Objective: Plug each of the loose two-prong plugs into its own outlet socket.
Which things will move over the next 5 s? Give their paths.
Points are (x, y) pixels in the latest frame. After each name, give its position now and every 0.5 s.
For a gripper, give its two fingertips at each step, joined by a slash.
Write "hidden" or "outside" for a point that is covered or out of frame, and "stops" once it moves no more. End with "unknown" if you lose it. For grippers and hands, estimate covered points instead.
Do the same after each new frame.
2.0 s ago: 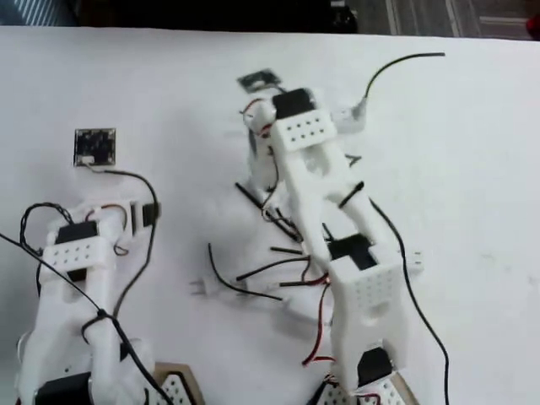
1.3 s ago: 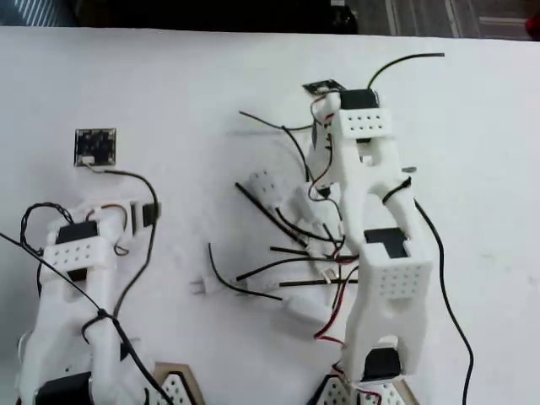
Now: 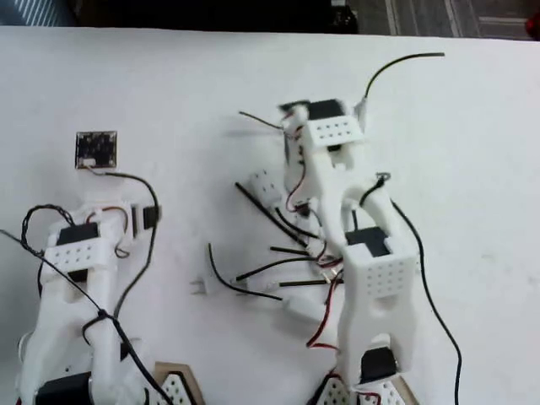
right gripper: (300, 209)/(326, 202) (298, 222)/(324, 208) (289, 228)/(320, 213) (287, 227)/(315, 214) (298, 212)/(316, 203) (305, 201)/(323, 193) (299, 207)/(317, 200) (307, 212)/(325, 204) stops

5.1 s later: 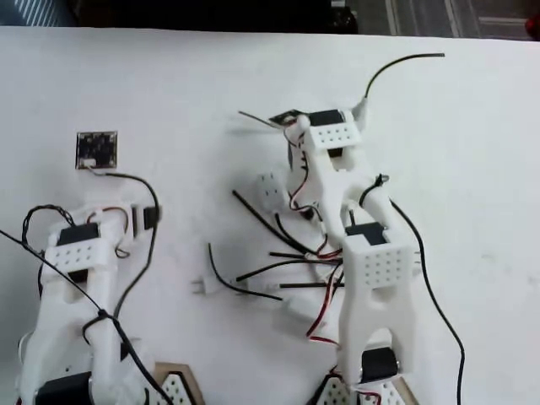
white outlet socket with black cord: (270, 192) (270, 192) (270, 192) hidden hidden hidden (270, 192) (270, 192) (264, 194) hidden (254, 181)
left gripper: (160, 215)/(127, 215) (160, 215)/(127, 215) (180, 212)/(145, 210) (225, 185)/(190, 182) (244, 184)/(208, 178) (256, 191)/(219, 181) (267, 197)/(229, 184) (296, 195)/(256, 181) (275, 195)/(252, 183) (270, 182)/(248, 165) (251, 179)/(229, 155)
right gripper: (307, 215)/(325, 208) (307, 210)/(324, 203) (299, 196)/(317, 189) (265, 207)/(282, 197) (276, 198)/(293, 189) (300, 182)/(317, 177) (323, 166)/(341, 165) (343, 159)/(361, 161) stops

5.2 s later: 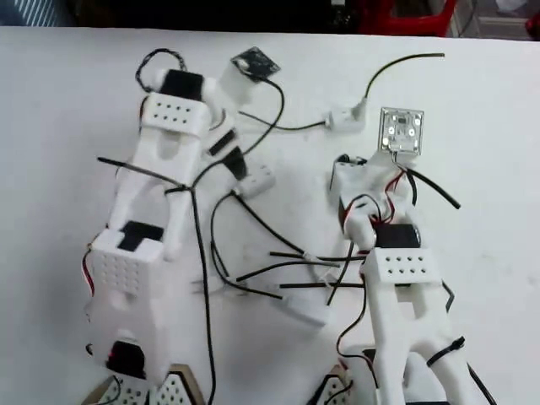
white outlet socket with black cord: (254, 181) (254, 181) (254, 181) (254, 181) (254, 181) (254, 181) (254, 181) (254, 181) (254, 181) (268, 135) (274, 115)
left gripper: (243, 177)/(222, 151) (190, 151)/(176, 137) (167, 154)/(153, 146) (161, 171)/(148, 167) (154, 189)/(142, 188) (154, 191)/(142, 190) (154, 192)/(142, 192) stops
right gripper: (343, 159)/(361, 161) (299, 167)/(316, 163) (273, 170)/(289, 162) (260, 173)/(276, 164) (247, 175)/(262, 165) (249, 174)/(264, 164) (250, 174)/(266, 164) (252, 178)/(267, 168) (253, 178)/(268, 168) (269, 131)/(285, 125) (277, 113)/(295, 107)

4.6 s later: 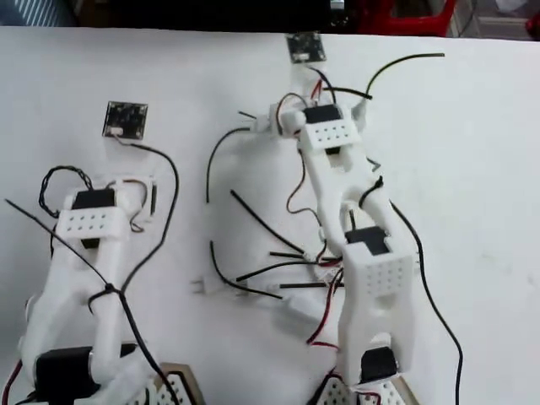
white outlet socket with black cord: (272, 123) (275, 113) (278, 104) stops
white two-prong plug with black cord: (212, 285) (212, 285) (212, 285) (212, 285) (212, 285) (212, 272) (213, 265) (212, 262) stops
right gripper: (273, 120)/(289, 114) (278, 112)/(297, 105) (284, 104)/(305, 97) (297, 174)/(317, 168) (285, 243)/(306, 236) (277, 259)/(299, 246) (279, 255)/(297, 243) (284, 236)/(300, 226) (288, 215)/(305, 206) (274, 226)/(291, 216) (287, 230)/(304, 220)

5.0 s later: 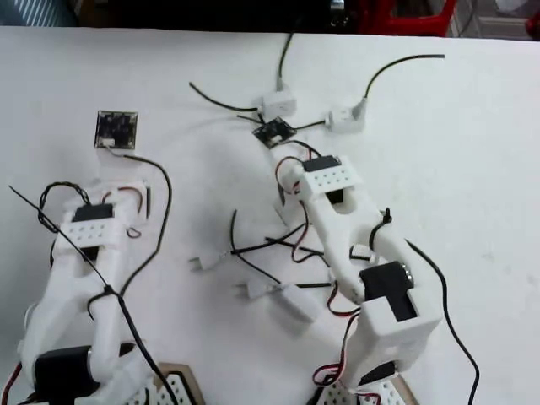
white two-prong plug with black cord: hidden hidden hidden hidden hidden hidden hidden (274, 195) (262, 205) (257, 213) (256, 214)
white outlet socket with black cord: (300, 303) (300, 303) (300, 303) (300, 303) (300, 303) (302, 300) (305, 295) stops
left gripper: (149, 199)/(138, 198) (149, 199)/(138, 198) (149, 199)/(138, 198) (149, 199)/(138, 198) (149, 199)/(138, 198) (160, 196)/(148, 194) (173, 191)/(161, 189) (190, 183)/(178, 180) (218, 190)/(206, 185) (239, 202)/(227, 196) (239, 208)/(227, 202)
right gripper: (287, 230)/(304, 220) (289, 235)/(306, 226) (292, 238)/(309, 231) (295, 241)/(312, 233) (295, 240)/(312, 232) (288, 227)/(305, 218) (278, 212)/(296, 203) (265, 202)/(283, 192) (253, 212)/(272, 200) (248, 219)/(267, 208) (246, 221)/(265, 209)

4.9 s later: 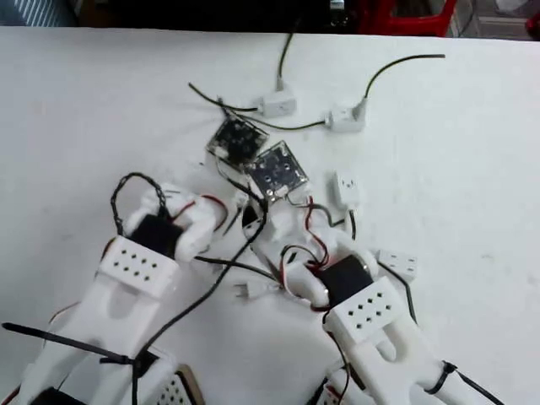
white two-prong plug with black cord: (257, 213) (251, 219) (292, 198) (334, 177) (377, 161) (404, 159) (404, 159) (404, 159) (375, 164) (347, 169) (293, 176)
white outlet socket with black cord: (305, 293) (305, 293) (306, 292) (307, 292) (307, 292) (308, 292) (310, 292) hidden hidden (230, 187) (230, 187)
left gripper: (240, 209)/(229, 202) (232, 204)/(221, 198) (238, 209)/(222, 202) (243, 213)/(224, 205) (265, 237)/(238, 221) (293, 304)/(284, 268) (299, 314)/(295, 273) (293, 281)/(287, 258) (265, 246)/(253, 223) (237, 212)/(219, 187) (194, 196)/(171, 184)
right gripper: (248, 219)/(267, 208) (240, 226)/(258, 213) (282, 202)/(303, 195) (324, 177)/(347, 176) (367, 159)/(390, 164) (394, 156)/(416, 163) (394, 156)/(416, 163) (394, 156)/(416, 163) (365, 162)/(388, 166) (337, 168)/(359, 170) (284, 179)/(304, 174)

